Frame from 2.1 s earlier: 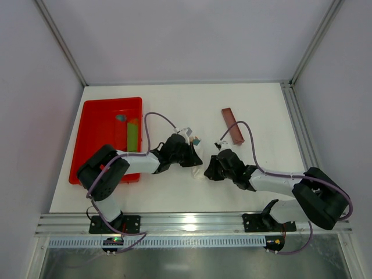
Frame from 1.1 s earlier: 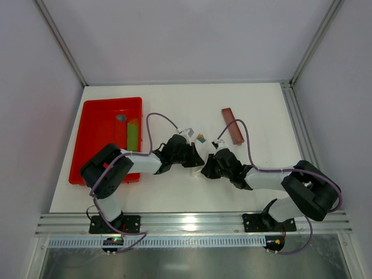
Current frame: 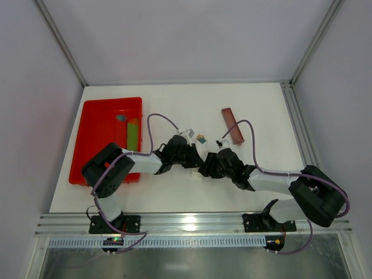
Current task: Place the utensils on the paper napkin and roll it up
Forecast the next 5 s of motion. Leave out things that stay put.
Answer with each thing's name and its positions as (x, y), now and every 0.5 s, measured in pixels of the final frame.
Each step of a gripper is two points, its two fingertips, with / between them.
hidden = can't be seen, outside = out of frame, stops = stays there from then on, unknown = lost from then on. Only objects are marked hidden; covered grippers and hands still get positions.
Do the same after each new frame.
robot's left gripper: (203, 164)/(205, 164) (204, 163)/(208, 163) (204, 158)/(207, 158) (201, 170)/(204, 170) (200, 175)/(202, 175) (199, 176)/(201, 176) (199, 176)/(201, 176) stops
robot's right gripper: (199, 170)/(207, 170) (201, 171)/(206, 172) (202, 173)/(205, 173) (202, 174)/(204, 175) (206, 177)/(208, 177) (205, 148)/(209, 148) (203, 153)/(209, 152) (203, 155)/(205, 155) (201, 155)/(206, 155) (198, 155)/(206, 154) (198, 156)/(202, 156)

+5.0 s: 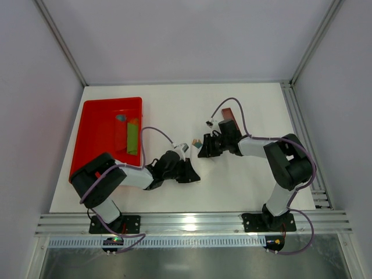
white napkin roll with utensils: (199, 162) (199, 163) (199, 166) (198, 159) (197, 158) (196, 159) (196, 157) (195, 156) (193, 153) (191, 151) (191, 149)
robot's left gripper: (198, 178)/(200, 178) (195, 178)/(199, 178) (182, 160)/(191, 159) (183, 165)/(191, 164) (185, 156)/(193, 157) (189, 156)/(194, 156) (190, 157)/(193, 157) (192, 157)/(192, 157) (189, 154)/(189, 154) stops
robot's right gripper: (198, 156)/(202, 156) (200, 157)/(200, 157) (200, 159)/(200, 159) (198, 152)/(198, 152) (198, 148)/(198, 148) (195, 151)/(195, 151) (196, 150)/(196, 150) (195, 150)/(196, 149) (203, 147)/(209, 145) (194, 160)/(200, 157) (192, 158)/(199, 154)

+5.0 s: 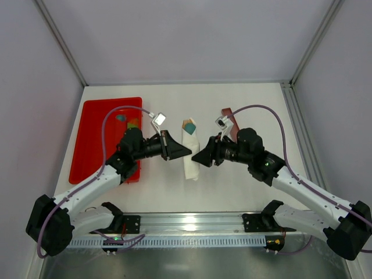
white napkin roll with utensils: (191, 149) (191, 149) (192, 150) (192, 149) (191, 148) (187, 146) (154, 113) (121, 126) (105, 133) (106, 136) (107, 137)
robot's left gripper: (191, 151)/(191, 151) (191, 151)/(191, 151) (192, 153)/(193, 153) (191, 152)/(194, 155) (193, 152)/(194, 153) (193, 152)/(194, 152) (154, 114)/(155, 114) (117, 130)/(118, 129) (106, 134)/(108, 133) (110, 137)/(111, 137) (107, 139)/(110, 137)
robot's right gripper: (192, 158)/(198, 154) (192, 160)/(195, 157) (193, 161)/(194, 160) (194, 159)/(194, 159) (192, 159)/(192, 158) (194, 160)/(196, 158) (206, 161)/(208, 157) (215, 169)/(217, 164) (213, 174)/(216, 169) stops

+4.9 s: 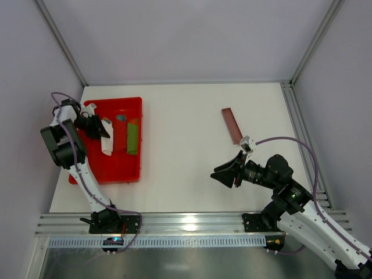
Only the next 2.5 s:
robot's left gripper: (108, 139)/(110, 137) (102, 139)/(108, 136) (98, 131)/(106, 128) (103, 136)/(106, 136) (104, 140)/(107, 139) (125, 103)/(135, 102)
robot's right gripper: (211, 174)/(213, 170) (211, 175)/(214, 170) (213, 175)/(216, 170) (214, 176)/(216, 171) (213, 176)/(216, 171) (212, 167)/(221, 157)

